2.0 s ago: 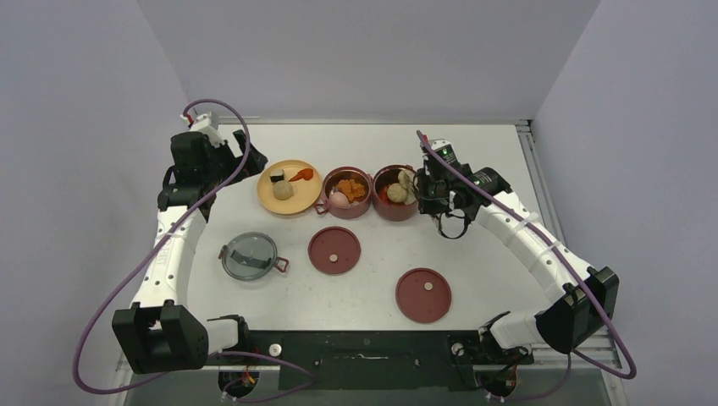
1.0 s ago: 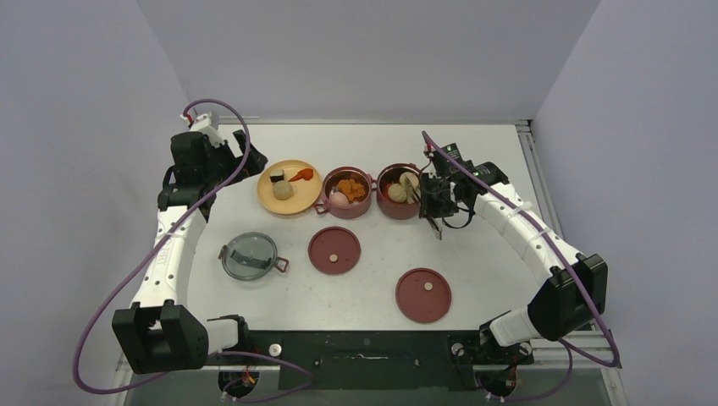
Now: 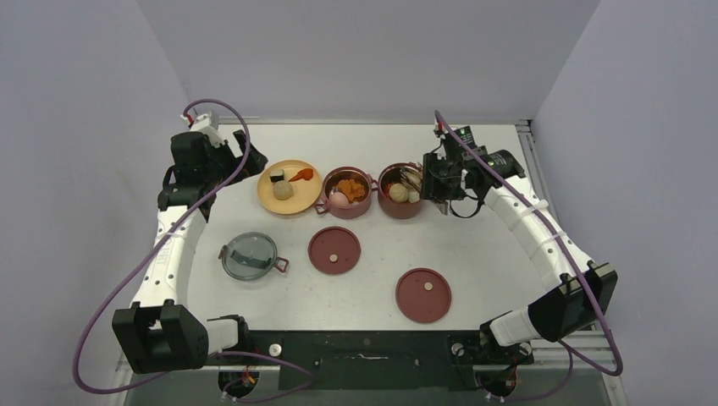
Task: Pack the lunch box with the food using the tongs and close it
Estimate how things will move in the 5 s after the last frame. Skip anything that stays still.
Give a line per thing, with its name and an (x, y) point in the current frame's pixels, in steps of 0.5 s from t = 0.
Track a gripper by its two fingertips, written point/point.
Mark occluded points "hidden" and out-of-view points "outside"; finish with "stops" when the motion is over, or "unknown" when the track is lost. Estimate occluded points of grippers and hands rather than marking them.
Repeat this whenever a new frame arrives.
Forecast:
metal tongs: (426, 190) (405, 185) (350, 190) (318, 205) (307, 205) (303, 204) (329, 204) (368, 204) (372, 209) (371, 210) (368, 192)
beige round bun: (283, 191) (283, 191) (283, 191) (283, 191) (283, 191) (282, 188) (308, 185) (346, 182) (351, 189) (356, 200) (355, 200)
robot's right gripper: (422, 196)/(437, 196) (415, 191)/(428, 190) (342, 200)/(354, 196) (314, 214)/(327, 208) (300, 214)/(314, 208) (300, 213)/(310, 209) (313, 195)/(323, 191) (372, 208)/(382, 206) (372, 217)/(381, 214) (369, 220)/(386, 216) (367, 199)/(384, 195)

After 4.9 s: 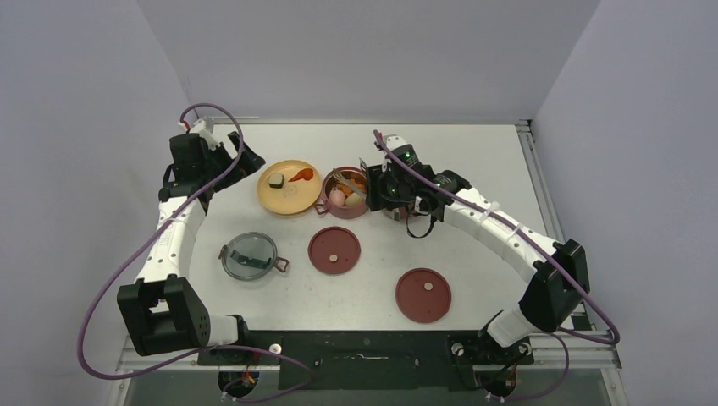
metal tongs: (371, 193) (340, 187) (312, 198) (309, 198) (308, 198) (308, 198) (338, 199) (381, 199) (412, 200) stops
black and white sushi piece: (276, 181) (276, 181) (276, 181) (276, 181) (277, 182) (277, 183) (312, 179) (358, 176) (391, 175) (391, 178) (390, 181)
robot's right gripper: (368, 201)/(385, 197) (340, 196)/(355, 191) (307, 208)/(321, 200) (307, 206)/(320, 199) (306, 206)/(316, 201) (307, 207)/(315, 202) (327, 191)/(336, 185) (400, 193)/(410, 190) (414, 211)/(425, 208) (411, 213)/(422, 210) (406, 212)/(419, 209)

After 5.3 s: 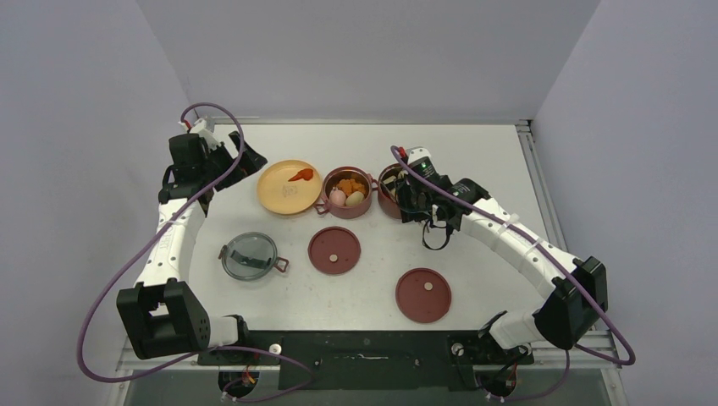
metal tongs: (408, 203) (401, 195) (382, 190) (322, 201) (319, 201) (316, 201) (316, 200) (315, 199) (315, 196) (324, 191) (353, 194)
orange-red toy drumstick: (302, 175) (302, 175) (302, 175) (302, 175) (302, 175) (302, 175) (301, 174) (300, 174) (300, 172) (308, 165) (341, 170)
robot's right gripper: (404, 212)/(419, 208) (408, 204)/(424, 200) (372, 200)/(386, 195) (318, 211)/(330, 206) (309, 209)/(321, 206) (309, 208)/(322, 206) (312, 205)/(325, 203) (313, 204)/(322, 203) (308, 201)/(317, 201) (312, 193)/(320, 191) (348, 197)/(357, 196)

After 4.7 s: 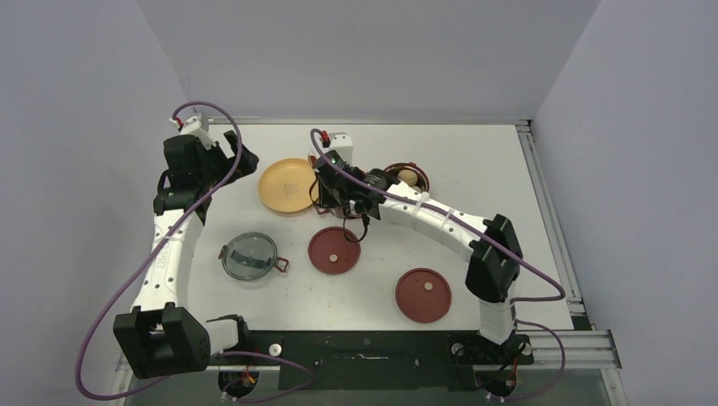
metal tongs: (330, 188) (364, 196) (359, 203) (364, 202) (367, 202) (372, 188) (442, 168) (462, 184) (461, 194) (457, 197) (456, 198)
orange-red toy drumstick: (314, 162) (354, 174) (347, 182) stops
robot's left gripper: (227, 169)/(256, 157) (230, 169)/(260, 157) (231, 169)/(261, 158) (232, 169)/(261, 158) (232, 169)/(261, 158) (232, 169)/(263, 159) (264, 174)/(294, 169) (273, 178)/(302, 173) stops
robot's right gripper: (323, 193)/(331, 192) (361, 202)/(369, 202) (357, 207)/(364, 207) (362, 205)/(370, 205) (362, 206)/(373, 207) (369, 197)/(380, 197) (432, 170)/(443, 171) (459, 192)/(469, 195) (454, 200)/(463, 202) (450, 206)/(459, 208) (448, 212)/(458, 214)

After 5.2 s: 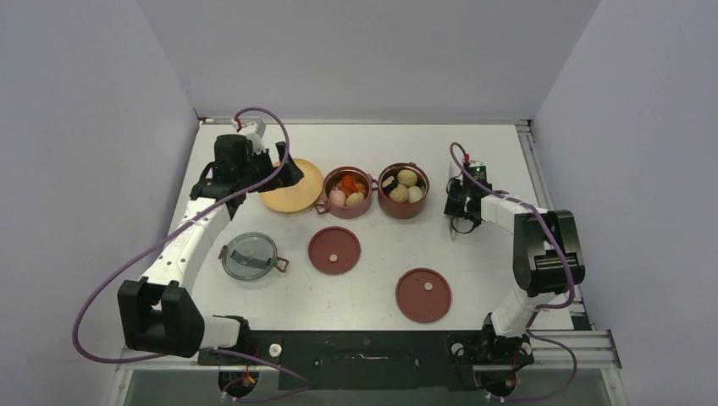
dark red round lid: (423, 295) (423, 295) (423, 295) (423, 295) (423, 295) (423, 295) (419, 288) (413, 273) (412, 224) (408, 189) (404, 183)
robot's left gripper: (274, 179)/(302, 173) (273, 179)/(302, 173) (273, 179)/(302, 173) (270, 181)/(300, 176) (271, 185)/(300, 180) (272, 185)/(301, 180) (272, 185)/(301, 180) (272, 185)/(301, 181) (290, 187)/(319, 185) (330, 152)/(358, 152) (354, 166)/(381, 166)
robot's right gripper: (448, 210)/(459, 213) (447, 209)/(465, 213) (446, 207)/(475, 213) (451, 203)/(481, 210) (445, 260)/(470, 269) (434, 278)/(450, 283) (437, 283)/(449, 286) (436, 282)/(440, 283) (444, 223)/(447, 224) (427, 188)/(431, 189) (429, 189)/(433, 191)

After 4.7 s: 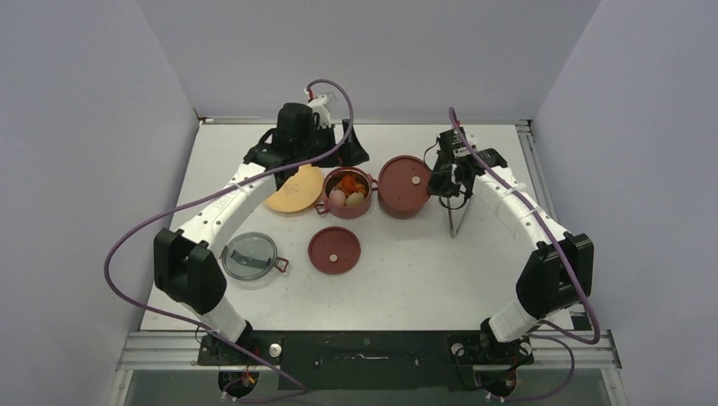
robot's left gripper: (342, 157)/(368, 157) (359, 164)/(385, 164) (367, 173)/(390, 174) (365, 176)/(388, 177) (362, 181)/(385, 183) (365, 178)/(386, 180) (366, 174)/(383, 177) (375, 179)/(388, 182) (379, 179)/(388, 181) (373, 176)/(389, 181) (372, 174)/(387, 179)
robot's right gripper: (430, 190)/(433, 192) (425, 193)/(429, 195) (423, 192)/(426, 194) (422, 191)/(429, 194) (429, 183)/(442, 190) (436, 164)/(462, 172) (419, 171)/(443, 173) (418, 180)/(442, 181) (421, 182)/(445, 182) (420, 183)/(441, 184) (420, 184)/(431, 185)

